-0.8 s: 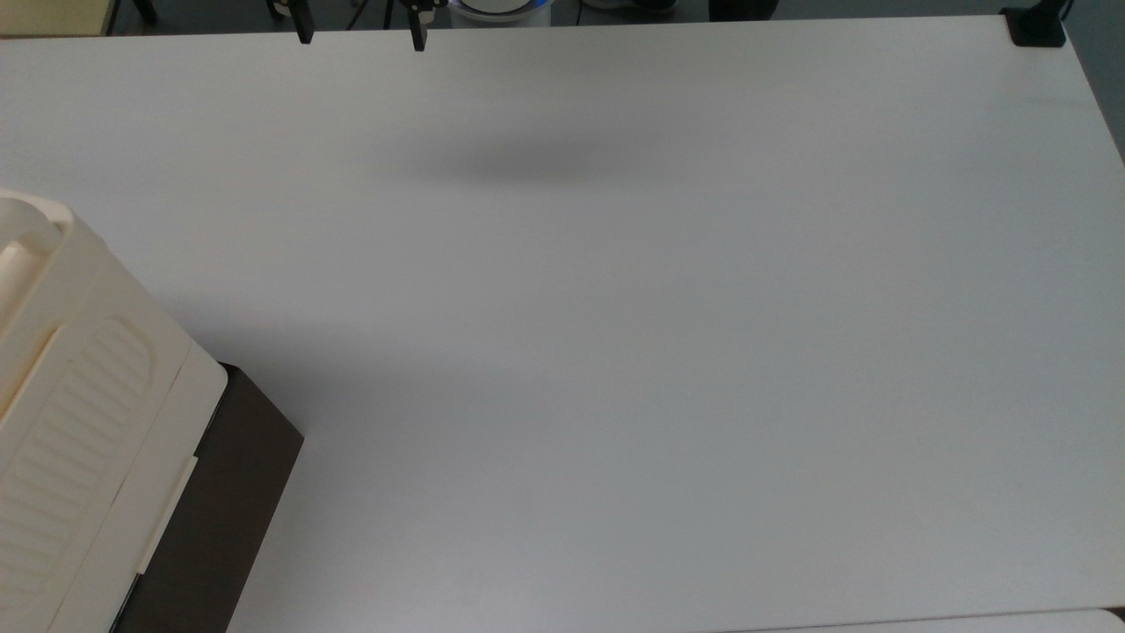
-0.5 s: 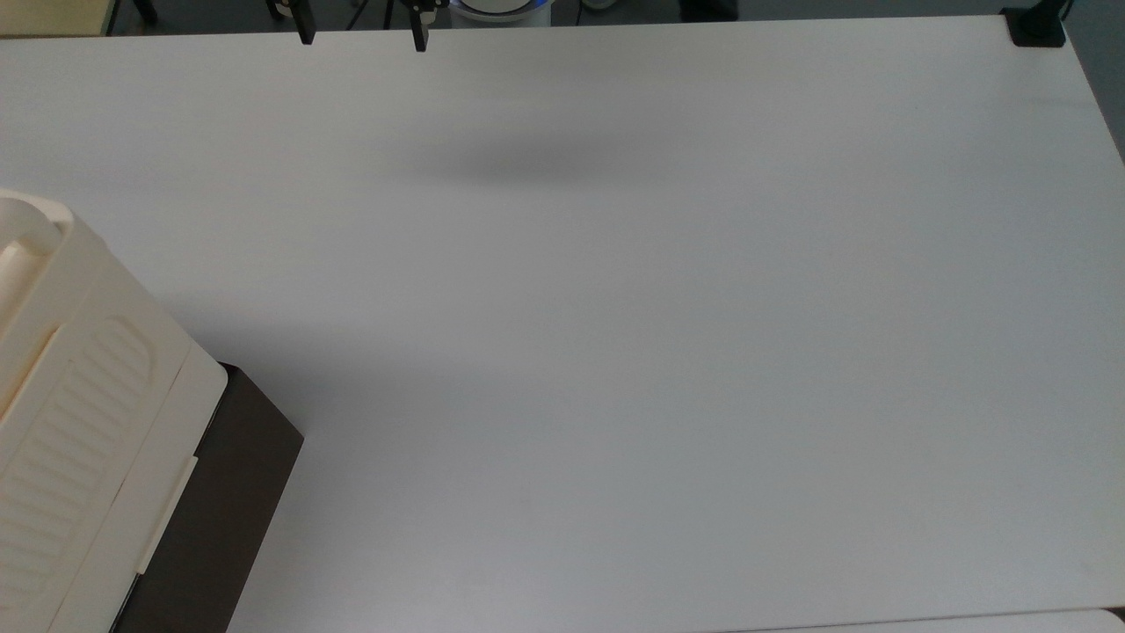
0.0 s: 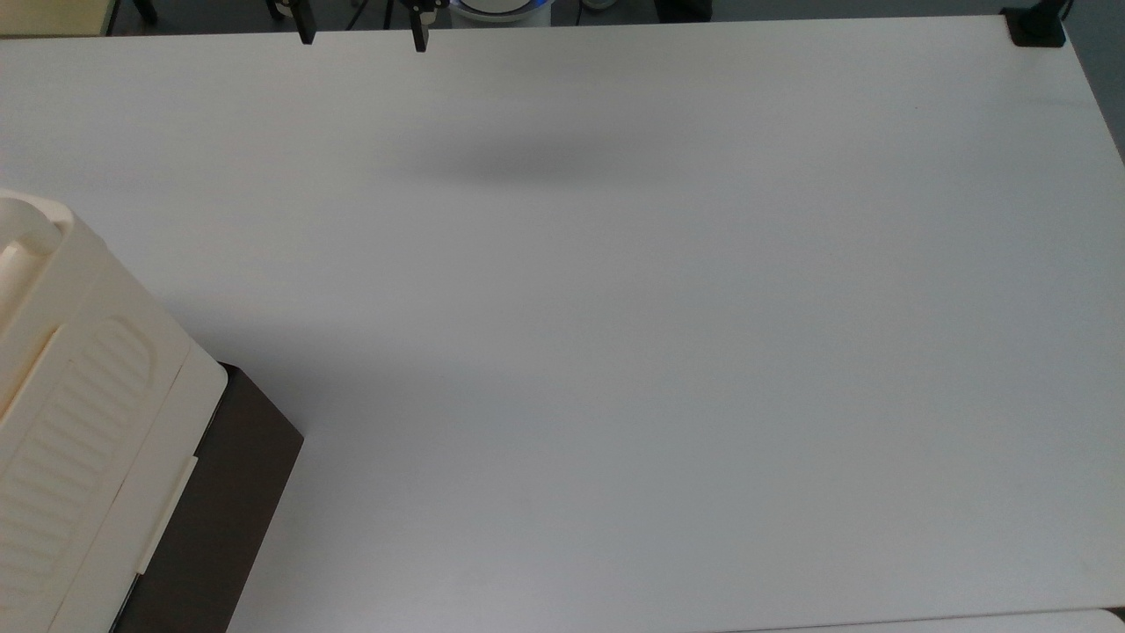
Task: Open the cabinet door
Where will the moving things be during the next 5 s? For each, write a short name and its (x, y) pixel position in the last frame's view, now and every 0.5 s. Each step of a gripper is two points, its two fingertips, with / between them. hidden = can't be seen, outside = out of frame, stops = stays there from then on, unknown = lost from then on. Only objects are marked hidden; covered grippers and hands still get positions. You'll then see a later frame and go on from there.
cream plastic cabinet with dark base: (102, 448) (102, 448) (102, 448) (102, 448) (102, 448) (102, 448) (102, 448) (101, 442) (97, 424) (93, 411) (90, 406)
cream cabinet door: hidden hidden hidden hidden hidden hidden hidden hidden (63, 209) (58, 184) (40, 119)
gripper: (318, 40)/(420, 47) (301, 40)/(404, 48) (165, 71)/(275, 88) (54, 140)/(152, 164) (45, 192)/(126, 214) (39, 228)/(108, 249) (83, 253)/(99, 257) (81, 245)/(96, 249) (83, 181)/(98, 185) (83, 136)/(97, 139) (39, 36)/(69, 44)

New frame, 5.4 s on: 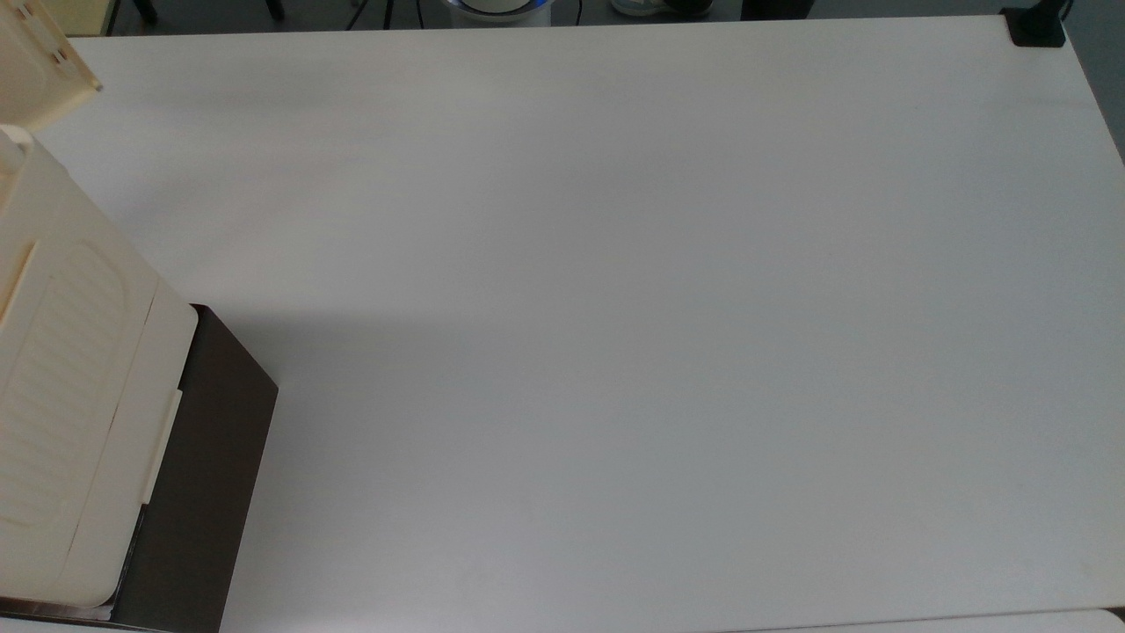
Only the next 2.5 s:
gripper: outside outside outside outside (325, 18)/(427, 13) (369, 57)/(471, 57)

